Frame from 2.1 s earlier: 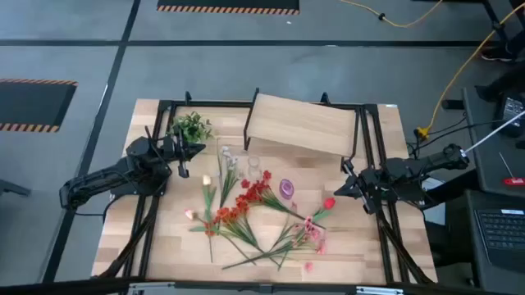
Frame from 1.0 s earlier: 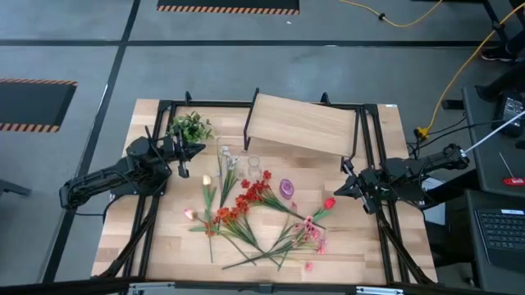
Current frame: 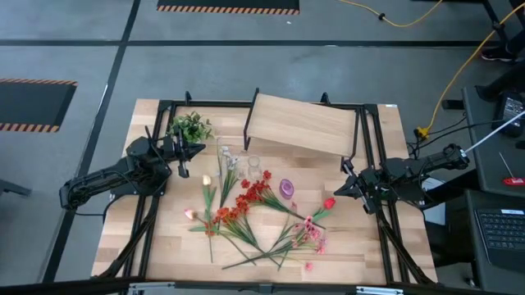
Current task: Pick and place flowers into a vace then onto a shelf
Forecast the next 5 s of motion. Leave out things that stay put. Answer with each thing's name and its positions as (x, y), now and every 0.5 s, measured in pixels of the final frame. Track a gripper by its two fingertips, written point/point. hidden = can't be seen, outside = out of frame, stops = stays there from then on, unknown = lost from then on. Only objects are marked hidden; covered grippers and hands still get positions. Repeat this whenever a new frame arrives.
robot's left gripper: (206, 146)/(206, 147) (206, 146)/(206, 146) (206, 146)/(206, 147) (206, 146)/(206, 146) (206, 146)/(206, 146) (206, 146)/(206, 146) (207, 151)/(207, 151) (209, 148)/(209, 148) (213, 149)/(213, 149) (222, 157)/(222, 157) (223, 162)/(223, 163)
robot's right gripper: (335, 194)/(335, 194) (335, 194)/(335, 194) (335, 194)/(335, 194) (335, 194)/(335, 194) (335, 193)/(335, 193) (334, 189)/(333, 189) (333, 177)/(333, 176) (325, 165)/(325, 164) (314, 167)/(314, 167) stops

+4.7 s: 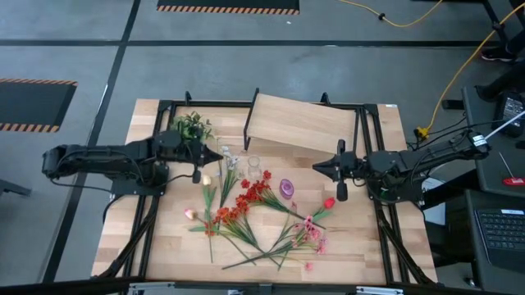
robot's left gripper: (224, 158)/(224, 158) (221, 164)/(221, 164) (211, 175)/(211, 175) (211, 183)/(211, 183) (209, 190)/(209, 191) (209, 189)/(210, 189) (207, 186)/(212, 191) (204, 189)/(212, 193) (203, 197)/(211, 200) stops

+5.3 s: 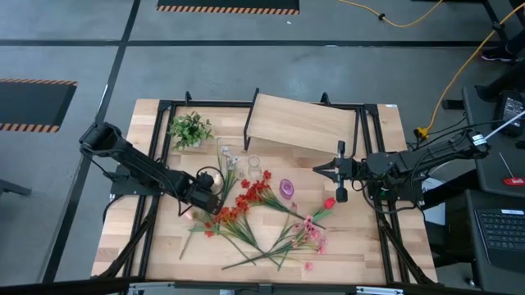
white tulip: (203, 208) (205, 196) (211, 172) (217, 145) (229, 137) (233, 132) (235, 124) (243, 128) (255, 138) (256, 147) (260, 149)
robot's left gripper: (210, 201)/(210, 202) (212, 196)/(213, 196) (212, 167)/(212, 167) (224, 147)/(224, 148) (240, 141)/(240, 141) (242, 135)/(242, 135) (241, 126)/(241, 127) (254, 133)/(254, 133) (261, 140)/(260, 141) (262, 147)/(261, 151) (260, 149)/(259, 156)

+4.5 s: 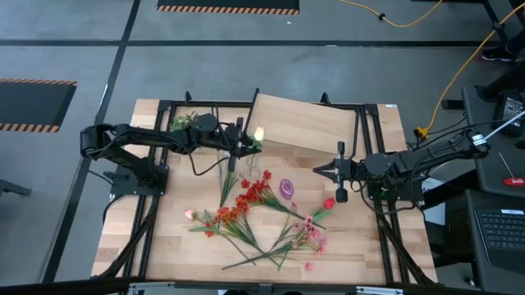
white tulip: (256, 147) (260, 149) (265, 150) stops
robot's left gripper: (262, 147)/(261, 151) (260, 149)/(259, 156) (246, 152)/(245, 158) (242, 148)/(243, 155) (235, 161)/(237, 167) (222, 165)/(226, 170) (221, 178)/(225, 182) (219, 185)/(223, 189) (222, 183)/(226, 187) (224, 185)/(225, 186) (224, 178)/(224, 178)

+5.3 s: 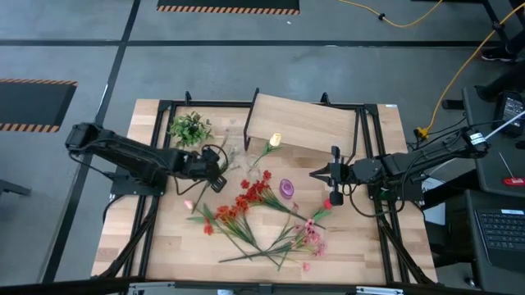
white flower bunch: (221, 166) (215, 141) (230, 134) (237, 127) (236, 120) (247, 127) (260, 137) (266, 148) (267, 151) (266, 151) (257, 150)
robot's left gripper: (219, 171)/(219, 171) (215, 150)/(215, 150) (228, 146)/(228, 146) (236, 134)/(236, 134) (244, 127)/(244, 128) (254, 136)/(254, 136) (264, 143)/(264, 143) (267, 155)/(267, 155) (267, 156)/(267, 156) (266, 155)/(266, 155) (256, 154)/(256, 154)

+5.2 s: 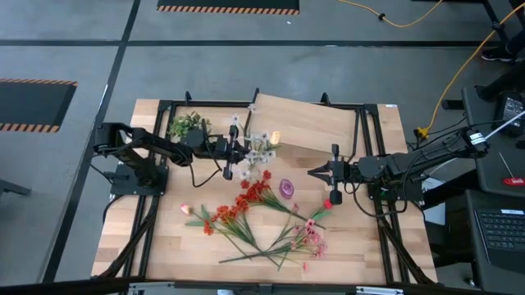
robot's left gripper: (257, 154)/(257, 154) (259, 151)/(259, 154) (255, 147)/(256, 155) (248, 150)/(248, 158) (236, 151)/(236, 159) (233, 167)/(233, 171) stops
robot's right gripper: (308, 174)/(308, 172) (308, 174)/(308, 172) (308, 174)/(308, 172) (308, 174)/(308, 172) (308, 174)/(308, 172) (307, 172)/(307, 172) (293, 183)/(293, 182) (283, 205)/(283, 204) (278, 209)/(279, 200) (277, 213)/(278, 204) (275, 207)/(277, 198)

